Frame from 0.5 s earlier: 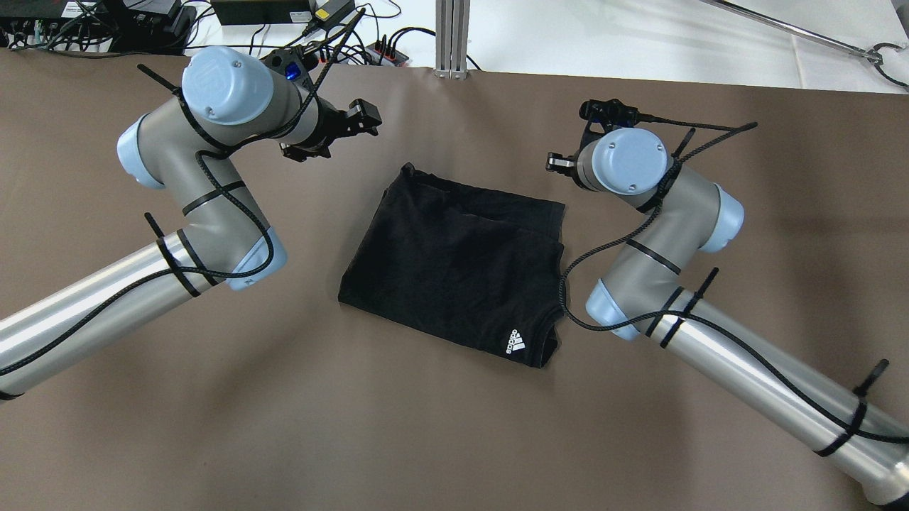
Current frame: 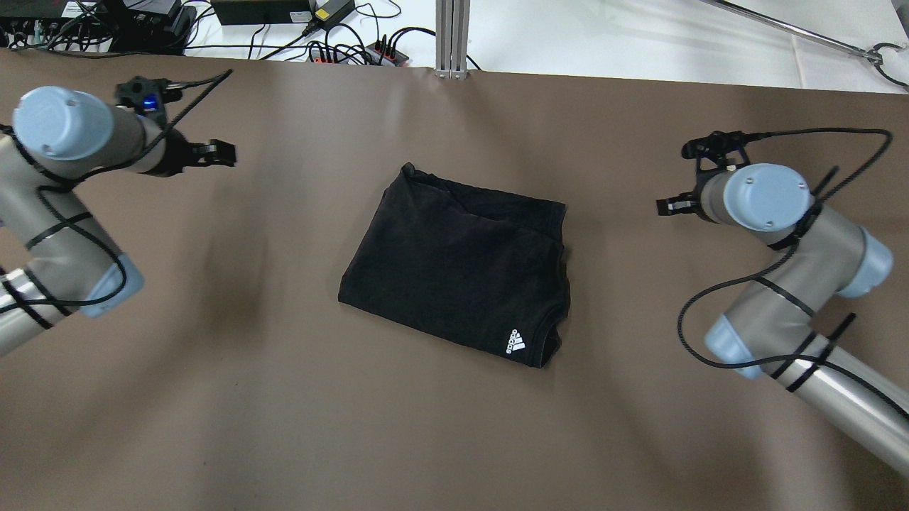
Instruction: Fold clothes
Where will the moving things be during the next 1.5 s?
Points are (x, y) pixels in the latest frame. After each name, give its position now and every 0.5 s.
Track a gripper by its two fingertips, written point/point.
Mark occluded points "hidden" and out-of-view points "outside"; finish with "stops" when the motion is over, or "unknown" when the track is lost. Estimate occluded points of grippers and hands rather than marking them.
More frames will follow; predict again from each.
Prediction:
robot's left gripper: (181, 166)/(228, 161) outside/(28, 146) outside outside
robot's right gripper: (673, 203)/(724, 194) (840, 193)/(901, 172) outside outside

